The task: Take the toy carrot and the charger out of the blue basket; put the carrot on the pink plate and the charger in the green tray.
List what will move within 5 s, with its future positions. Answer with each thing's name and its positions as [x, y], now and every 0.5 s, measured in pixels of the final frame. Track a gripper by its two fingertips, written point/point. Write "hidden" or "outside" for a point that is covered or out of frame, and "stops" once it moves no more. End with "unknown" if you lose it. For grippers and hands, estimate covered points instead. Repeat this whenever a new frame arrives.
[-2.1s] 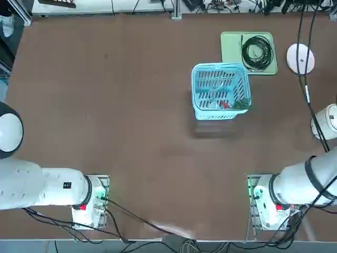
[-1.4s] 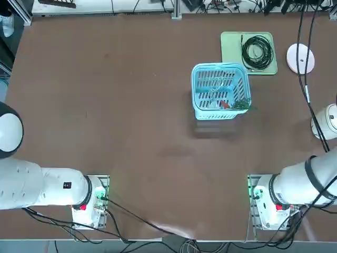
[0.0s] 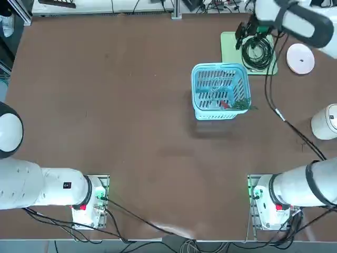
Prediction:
right gripper: [237, 49]/[254, 48] [232, 63]/[248, 62] [227, 77]/[242, 76] [223, 91]/[236, 90] [221, 98]/[234, 97] [220, 102]/[233, 101] [219, 105]/[232, 104] [219, 106]/[231, 105] [218, 107]/[231, 106] [219, 107]/[229, 107] [220, 108]/[226, 108]

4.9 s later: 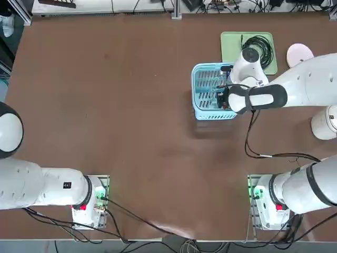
toy carrot with green leaves: [236, 105] [235, 105] [236, 102] [242, 92] [250, 77] [261, 59] [283, 36] [297, 34] [308, 39] [319, 44] [321, 48]
right gripper: [220, 108]/[226, 108] [220, 108]/[225, 108] [221, 104]/[226, 103] [224, 95]/[230, 94] [229, 83]/[236, 82] [238, 67]/[245, 65] [258, 46]/[265, 45] [274, 43]/[280, 41] [288, 44]/[293, 43] [302, 46]/[307, 45] [305, 50]/[310, 49]

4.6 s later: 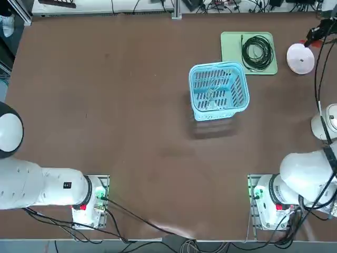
toy carrot with green leaves: [322, 45] [320, 49] [318, 52] [316, 55] [311, 62] [304, 72] stops
right gripper: [305, 47]/[310, 46] [305, 50]/[309, 50] [303, 53]/[308, 53] [300, 55]/[305, 54] [299, 55]/[306, 55] [298, 55]/[308, 54] [298, 51]/[311, 50] [301, 40]/[314, 37] [285, 32]/[301, 31] [258, 36]/[276, 37] [237, 52]/[253, 53]

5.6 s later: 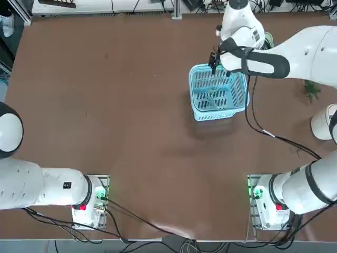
right gripper: [213, 74]/[228, 76] [209, 83]/[222, 84] [206, 87]/[220, 89] [205, 89]/[218, 91] [204, 91]/[216, 93] [203, 93]/[216, 94] [203, 93]/[215, 94] [204, 94]/[213, 95] [206, 94]/[210, 94] [210, 92]/[214, 92] [214, 90]/[217, 90]

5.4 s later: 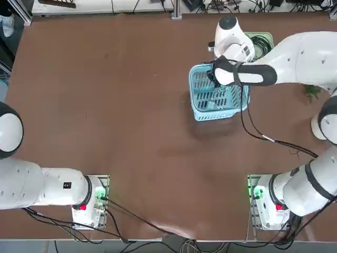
white charger with cable: [217, 95] [223, 93] [226, 89] [226, 78] [235, 59] [249, 35] [251, 29] [247, 31] [244, 36] [242, 43] [241, 47]
right gripper: [216, 88]/[220, 88] [223, 86]/[226, 85] [226, 82]/[229, 81] [226, 71]/[230, 71] [235, 51]/[239, 50] [249, 28]/[253, 28] [250, 22]/[254, 21] [246, 25]/[250, 25] [244, 31]/[247, 30] [242, 35]/[245, 35] [240, 38]/[244, 38]

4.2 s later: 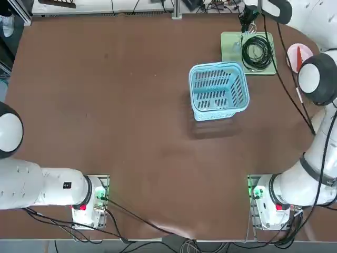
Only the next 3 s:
white charger with cable: [243, 38] [241, 46] [240, 48] stops
right gripper: [243, 33]/[246, 32] [241, 37]/[244, 37] [239, 39]/[244, 38] [236, 39]/[247, 35] [242, 22]/[255, 16] [261, 7]/[277, 5] [268, 17]/[285, 16]

